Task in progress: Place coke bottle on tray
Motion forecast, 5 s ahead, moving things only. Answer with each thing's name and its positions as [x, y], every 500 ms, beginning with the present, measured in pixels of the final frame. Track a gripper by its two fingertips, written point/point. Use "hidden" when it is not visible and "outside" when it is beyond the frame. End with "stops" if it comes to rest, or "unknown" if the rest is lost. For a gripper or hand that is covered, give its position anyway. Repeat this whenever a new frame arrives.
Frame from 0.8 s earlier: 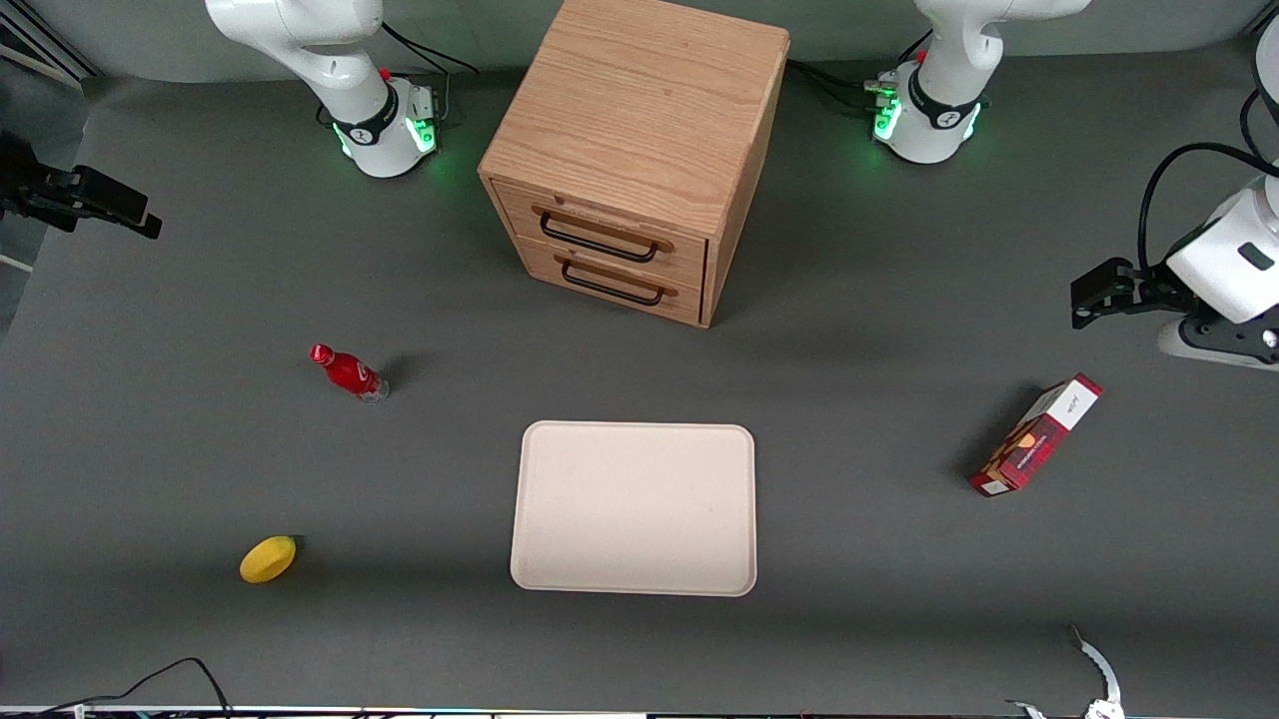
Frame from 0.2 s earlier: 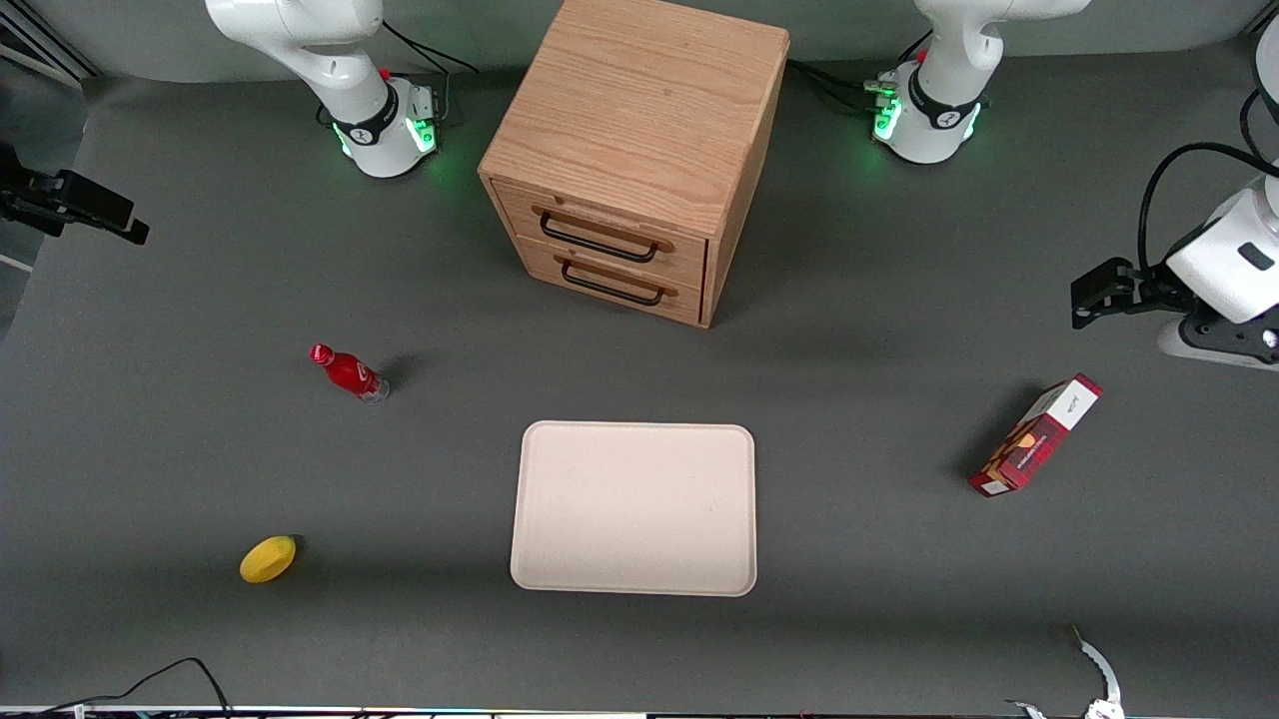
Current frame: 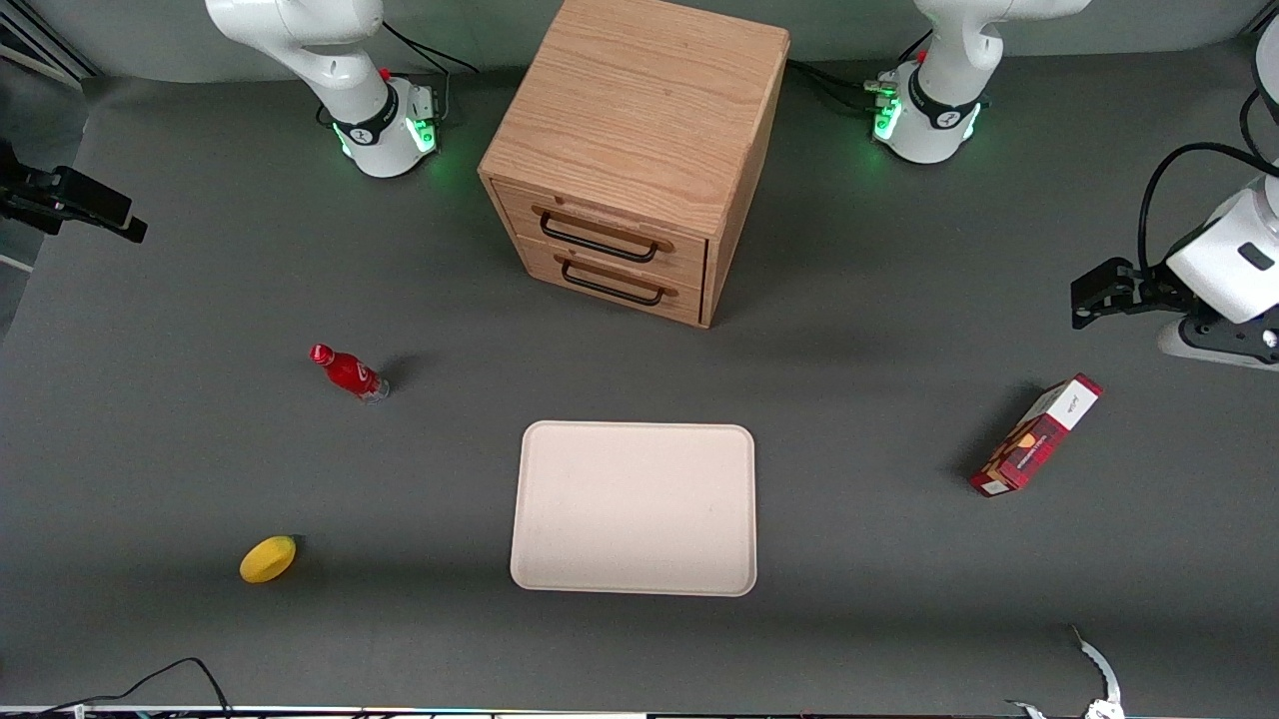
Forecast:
red coke bottle: [352, 373] [352, 373] [352, 373] [352, 373] [352, 373] [349, 372] [314, 353] [315, 334] [425, 406] [509, 487] [533, 513]
gripper: [66, 229]/[143, 236] [161, 304]/[226, 311] [246, 340]/[302, 350] [280, 347]/[333, 356] [295, 352]/[339, 360] [312, 358]/[329, 361] [273, 338]/[292, 341] [185, 272]/[210, 275] [384, 393]/[405, 402] [485, 473]/[502, 485] [499, 498]/[514, 510]

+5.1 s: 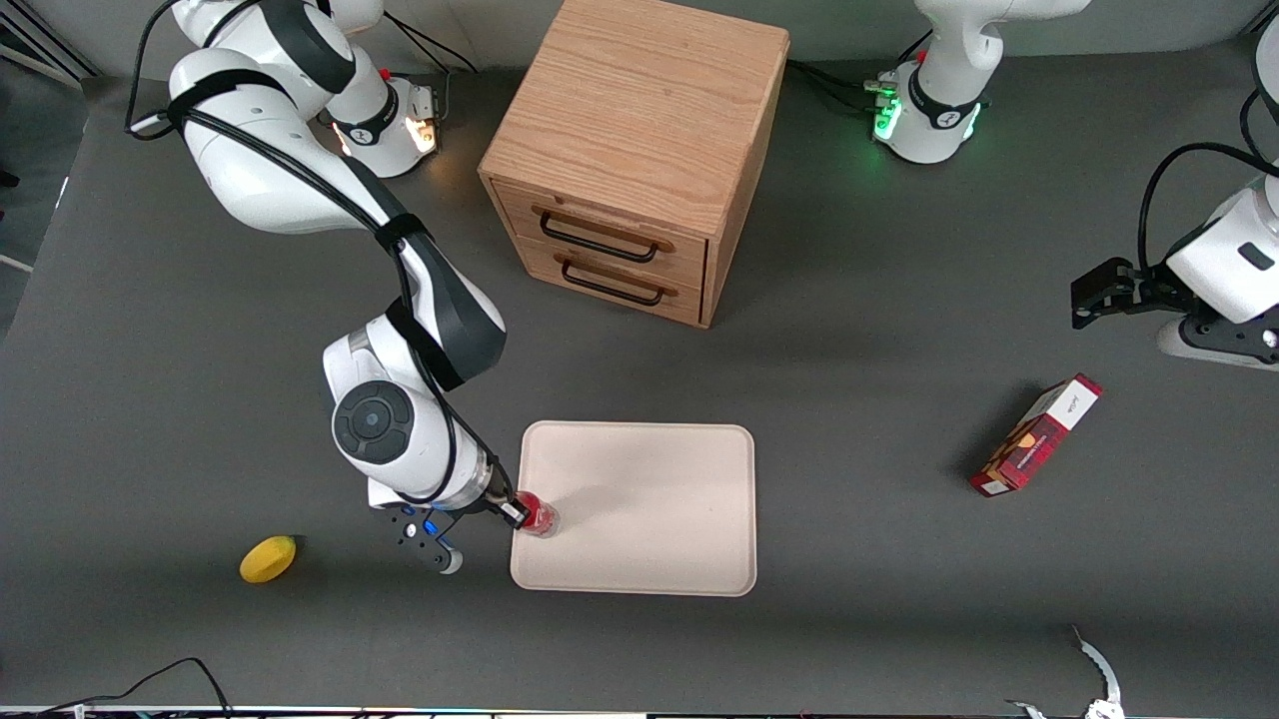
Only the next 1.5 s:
gripper: [502, 498]/[517, 510] [478, 490]/[518, 524] [322, 359]/[392, 392] [86, 218]/[168, 232]

